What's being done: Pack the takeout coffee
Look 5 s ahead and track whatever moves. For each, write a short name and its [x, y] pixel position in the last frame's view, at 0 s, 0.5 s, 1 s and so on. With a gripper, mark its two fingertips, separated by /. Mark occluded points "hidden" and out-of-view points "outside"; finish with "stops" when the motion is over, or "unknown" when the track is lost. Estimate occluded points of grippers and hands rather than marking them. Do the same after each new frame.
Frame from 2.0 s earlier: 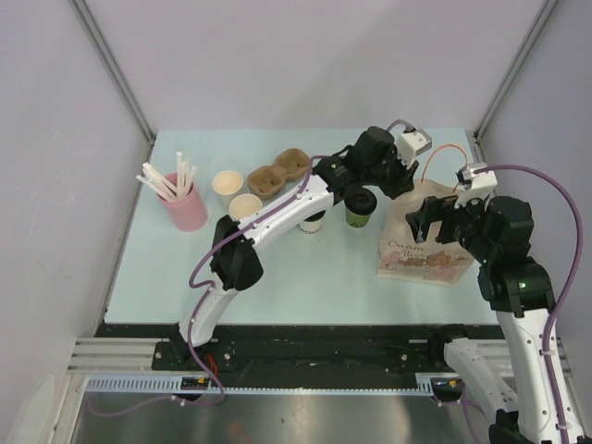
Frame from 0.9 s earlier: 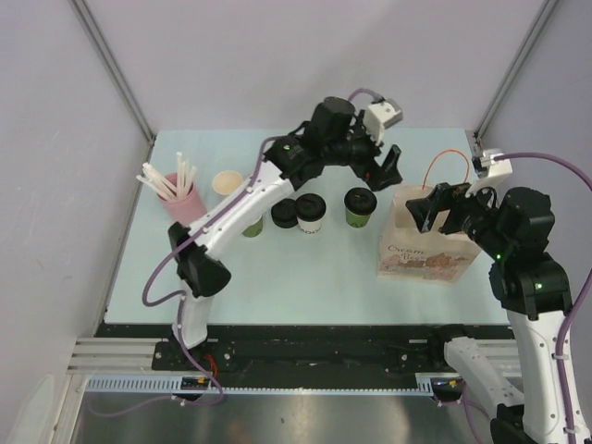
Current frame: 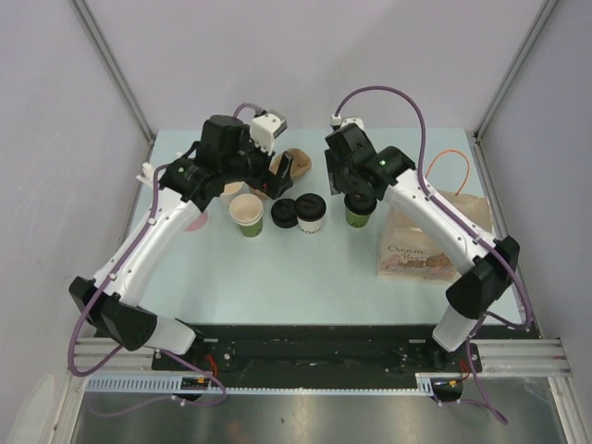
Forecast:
green lidded coffee cup: [360, 207] [360, 207] [360, 207] [360, 207] [361, 208] [360, 205] [360, 184] [398, 174] [428, 202] [424, 218] [414, 218]
robot's left gripper: [265, 164]/[291, 182] [264, 170]/[289, 189] [267, 172]/[291, 190] [269, 172]/[293, 192] [270, 173]/[294, 192] [271, 173]/[294, 193] [271, 173]/[295, 193] [279, 177]/[300, 196] [352, 160]/[369, 183] [386, 182]/[399, 201] [392, 194]/[396, 198]
robot's right gripper: [338, 185]/[356, 182] [343, 195]/[352, 194] [346, 195]/[354, 194] [350, 198]/[356, 197] [351, 198]/[352, 198] [351, 202]/[352, 202] [341, 175]/[343, 175] [402, 161]/[404, 160] [430, 189]/[431, 189] [417, 212]/[418, 212] [406, 210]/[407, 210]

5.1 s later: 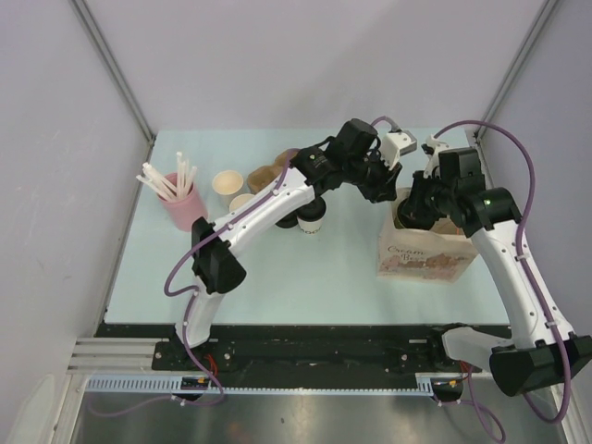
green lidded coffee cup: [413, 218] hidden hidden hidden hidden hidden hidden [402, 239] stops
robot's left gripper: [393, 195]/[395, 198] [395, 198]/[395, 198] [395, 197]/[395, 197] [395, 197]/[395, 197] [394, 196]/[394, 196] [393, 196]/[393, 196] [393, 196]/[393, 196] [392, 196]/[392, 196] [392, 196]/[392, 196] [390, 194]/[393, 197] [382, 186]/[399, 203]
robot's right gripper: [404, 210]/[405, 210] [396, 224]/[397, 224] [394, 234]/[395, 234] [392, 232]/[393, 232] [391, 232]/[393, 232] [390, 232]/[407, 233] [396, 215]/[416, 217] [412, 199]/[436, 202] [429, 191]/[455, 193] [430, 191]/[455, 191] [424, 192]/[449, 191]

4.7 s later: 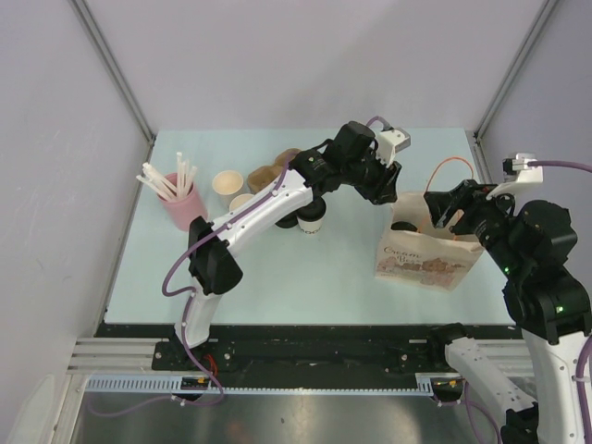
white lidded coffee cup: [311, 213] [311, 213] [311, 213] [311, 213] [311, 213] [311, 213] [311, 212] [311, 209] [308, 184] [354, 164] [424, 162]
robot's left gripper: [387, 191]/[396, 200] [375, 178]/[396, 199] [333, 151]/[358, 175] [250, 171]/[277, 185] [226, 175]/[255, 187] [228, 176]/[256, 187] [229, 176]/[257, 187] [230, 176]/[258, 187] [232, 176]/[259, 188] [259, 177]/[284, 194] [356, 171]/[374, 196]
robot's right gripper: [426, 191]/[452, 191] [420, 190]/[445, 189] [389, 181]/[410, 180] [309, 183]/[329, 180] [290, 194]/[300, 192] [296, 198]/[303, 196] [299, 203]/[304, 202] [303, 204]/[303, 204] [299, 180]/[299, 180] [352, 150]/[352, 150] [433, 150]/[433, 150]

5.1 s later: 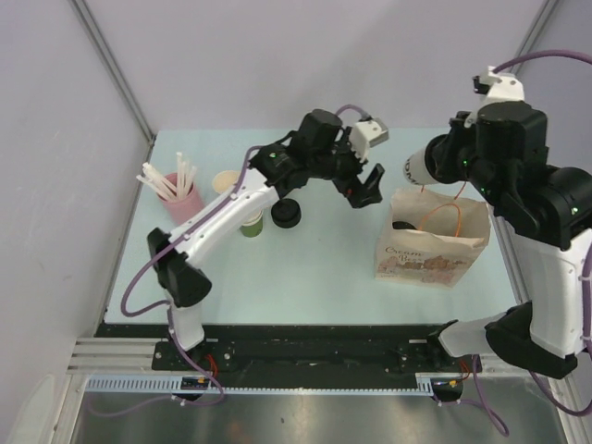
green lidded coffee cup: [401, 239] [401, 239] [401, 239] [401, 239] [393, 236] [388, 233] stops
white lidded coffee cup: [431, 162] [459, 178] [470, 192] [473, 199] [455, 194] [445, 191] [449, 201] [450, 209] [440, 215] hidden hidden
paper bag with orange handles: [429, 238] [429, 238] [429, 238] [429, 238] [423, 233] [418, 228] stops
robot's left gripper: [363, 172]/[381, 197] [389, 182]/[404, 203] [397, 194]/[401, 199] [397, 194]/[397, 194] [384, 192]/[384, 192] [379, 189]/[379, 189] stops
robot's right gripper: [439, 150]/[439, 150] [465, 165]/[465, 165] [472, 177]/[472, 177] [471, 183]/[471, 183] [446, 178]/[446, 178] [442, 177]/[442, 177] [460, 177]/[460, 177] [441, 201]/[441, 201] [430, 212]/[430, 212] [424, 215]/[424, 215] [422, 217]/[422, 217]

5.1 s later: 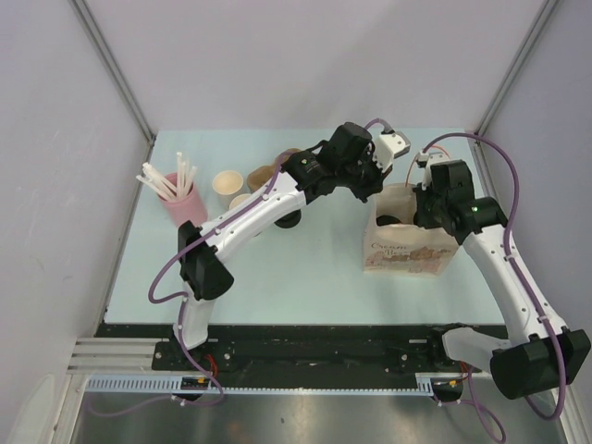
robot's left gripper: [381, 189]/[381, 189] [381, 188]/[381, 188] [382, 188]/[382, 188] [382, 188]/[382, 188] [382, 188]/[382, 188] [382, 188]/[382, 188] [382, 188]/[382, 188] [381, 188]/[382, 188] [374, 178]/[389, 199] [368, 163]/[387, 191] [276, 146]/[302, 169]
robot's right gripper: [422, 217]/[422, 217] [433, 219]/[433, 219] [423, 226]/[423, 226] [418, 229]/[429, 228] [415, 225]/[439, 223] [416, 214]/[450, 211] [423, 201]/[461, 198] [422, 193]/[460, 184] [420, 193]/[459, 184] [418, 195]/[455, 186] [413, 193]/[445, 189]

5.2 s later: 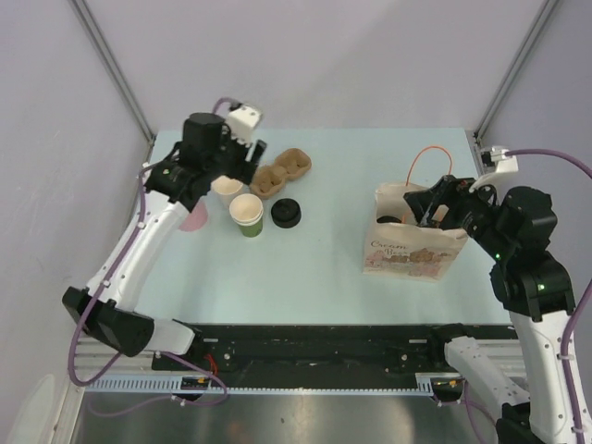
white wrapped straw: hidden hidden hidden [179, 179] [179, 179] [179, 179] [179, 177] [171, 165] [208, 163] [244, 186] [276, 188]
robot's left gripper: [233, 150]/[258, 165] [201, 171]/[213, 175] [194, 164]/[207, 168] [182, 161]/[195, 164] [184, 154]/[194, 156] [186, 155]/[191, 156] [186, 156]/[186, 156] [165, 131]/[165, 131] [194, 116]/[194, 116] [241, 153]/[241, 153] [235, 151]/[261, 171]
robot's right gripper: [406, 193]/[434, 191] [377, 211]/[406, 206] [378, 212]/[408, 206] [378, 212]/[407, 206] [377, 212]/[407, 206] [376, 215]/[406, 208] [379, 216]/[408, 210] [375, 215]/[403, 207] [290, 223]/[315, 194] [236, 197]/[260, 168] [256, 184]/[256, 184]

